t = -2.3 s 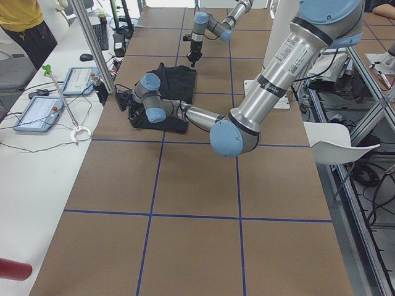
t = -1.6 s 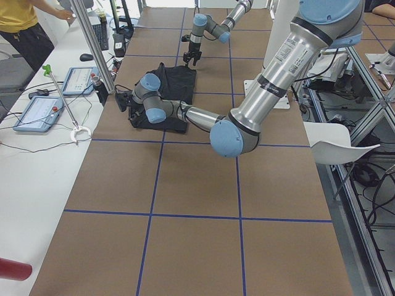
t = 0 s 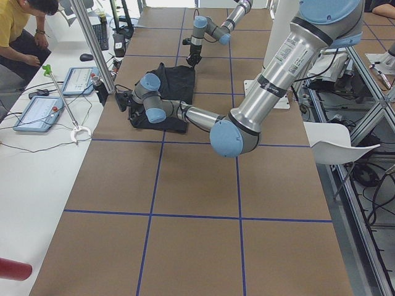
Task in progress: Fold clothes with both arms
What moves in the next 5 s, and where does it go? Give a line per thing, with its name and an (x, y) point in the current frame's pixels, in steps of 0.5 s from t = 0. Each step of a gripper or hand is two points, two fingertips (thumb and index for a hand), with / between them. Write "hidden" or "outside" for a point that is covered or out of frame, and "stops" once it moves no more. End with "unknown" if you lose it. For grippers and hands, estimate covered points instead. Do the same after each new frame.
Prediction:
black shirt: (165, 99) (176, 94) (188, 90) (200, 90) (200, 90) (200, 90) (200, 90) (200, 90) (200, 90) (199, 90) (196, 89)
hand on the right: (38, 44)/(44, 49) (40, 49)/(45, 54) (41, 53)/(47, 56) (39, 53)/(48, 51) (41, 54)/(50, 52) (44, 54)/(52, 52) (46, 53)/(52, 52) stops
robot's left gripper: (129, 118)/(124, 105) (129, 118)/(124, 105) (131, 113)/(126, 99) (140, 105)/(134, 91) (162, 103)/(155, 87) (182, 106)/(175, 91) (194, 113)/(187, 101) (197, 123)/(191, 113) (196, 125)/(191, 116) (194, 122)/(191, 117) (190, 118)/(190, 118)
robot's right gripper: (192, 70)/(193, 70) (201, 63)/(201, 63) (224, 66)/(225, 65) (243, 71)/(246, 69) (226, 67)/(234, 63) (203, 58)/(212, 56) (191, 55)/(200, 54) (189, 55)/(199, 54) (188, 57)/(197, 56) stops

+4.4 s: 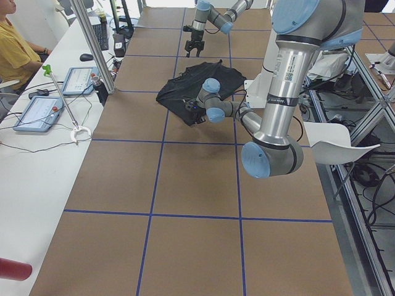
black shirt: (200, 90) (197, 89) (193, 89) (187, 90) (182, 91) (177, 91) (177, 92) (177, 92) (178, 91) (181, 90) (183, 89)
robot's left gripper: (194, 123)/(191, 117) (191, 119)/(191, 118) (171, 112)/(171, 112) (140, 97)/(140, 97) (127, 91)/(128, 85) (133, 110)/(135, 96) (141, 122)/(143, 107) (142, 123)/(144, 108) (142, 122)/(144, 108) stops
robot's right gripper: (188, 57)/(197, 57) (189, 58)/(198, 57) (189, 58)/(197, 57) (188, 58)/(197, 57) (188, 60)/(197, 59) (198, 74)/(206, 69) (214, 83)/(214, 75) (217, 85)/(215, 78) (218, 85)/(216, 79) (216, 81)/(216, 80) (220, 71)/(220, 71)

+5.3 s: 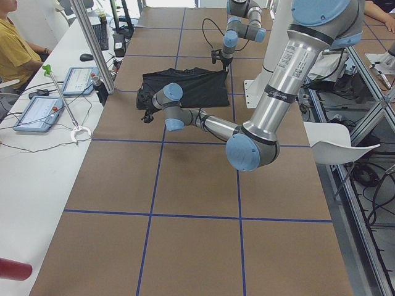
robot's right gripper: (224, 71)/(224, 71) (219, 71)/(219, 65) (212, 72)/(212, 61) (202, 79)/(202, 68) (200, 79)/(199, 69) (198, 78)/(198, 67) (197, 78)/(197, 68) (199, 80)/(198, 70) (198, 79)/(197, 69) (197, 78)/(197, 68) (198, 75)/(198, 65)

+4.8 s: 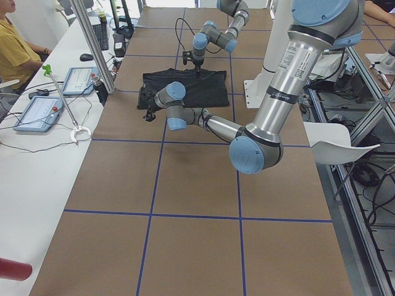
robot's right gripper: (198, 76)/(197, 65) (200, 76)/(199, 65) (200, 79)/(199, 68) (199, 79)/(198, 68) (198, 79)/(198, 68) (199, 80)/(198, 68) (199, 80)/(198, 68) (197, 78)/(197, 66) (198, 76)/(197, 64) (208, 73)/(207, 64) (211, 72)/(210, 67)

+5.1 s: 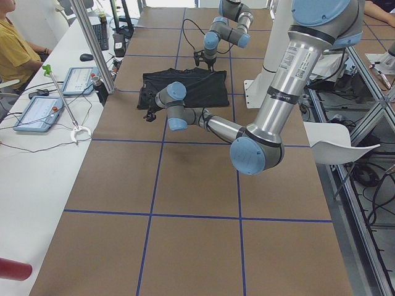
black shirt: (184, 89) (184, 89) (184, 89) (184, 89) (184, 89) (184, 89) (187, 87) (191, 84) stops
hand on the left: (40, 64)/(43, 67) (40, 64)/(43, 67) (45, 53)/(49, 57) (50, 42)/(55, 45) (52, 37)/(57, 40) (52, 36)/(57, 40) (52, 38)/(57, 41) stops
hand on the right: (48, 53)/(52, 52) (48, 53)/(52, 52) (48, 52)/(52, 51) (48, 51)/(52, 50) (48, 44)/(52, 41) (47, 34)/(52, 28) (50, 37)/(56, 35) (54, 41)/(59, 44) stops
robot's right gripper: (211, 72)/(210, 67) (213, 73)/(211, 67) (215, 73)/(212, 68) (215, 73)/(213, 69) (215, 71)/(214, 71) (213, 69)/(213, 69) (219, 65)/(219, 65) (220, 66)/(220, 64) (212, 68)/(211, 58) (191, 73)/(191, 62) (184, 75)/(183, 65)

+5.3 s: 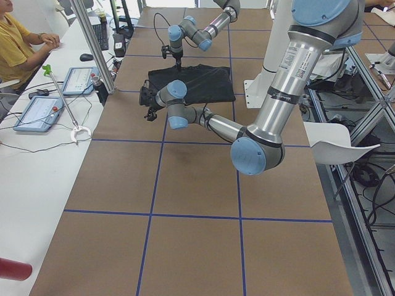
hand on the right: (54, 41)/(59, 44) (54, 41)/(59, 44) (54, 41)/(59, 44) (54, 41)/(59, 44) (54, 41)/(59, 44) (54, 41)/(59, 44) (54, 41)/(59, 44) (53, 42)/(59, 45) (53, 42)/(59, 45) (54, 34)/(59, 35) (55, 23)/(59, 21)
robot's left gripper: (146, 117)/(147, 101) (146, 116)/(147, 100) (149, 113)/(150, 97) (151, 109)/(152, 93) (152, 107)/(152, 91) (153, 108)/(153, 92) stops
robot's right gripper: (181, 71)/(180, 61) (184, 62)/(184, 53) (194, 67)/(201, 59) (206, 68)/(216, 65) (219, 68)/(228, 64) (221, 69)/(230, 66) (217, 68)/(226, 65) (216, 68)/(225, 66) (217, 70)/(225, 67) stops

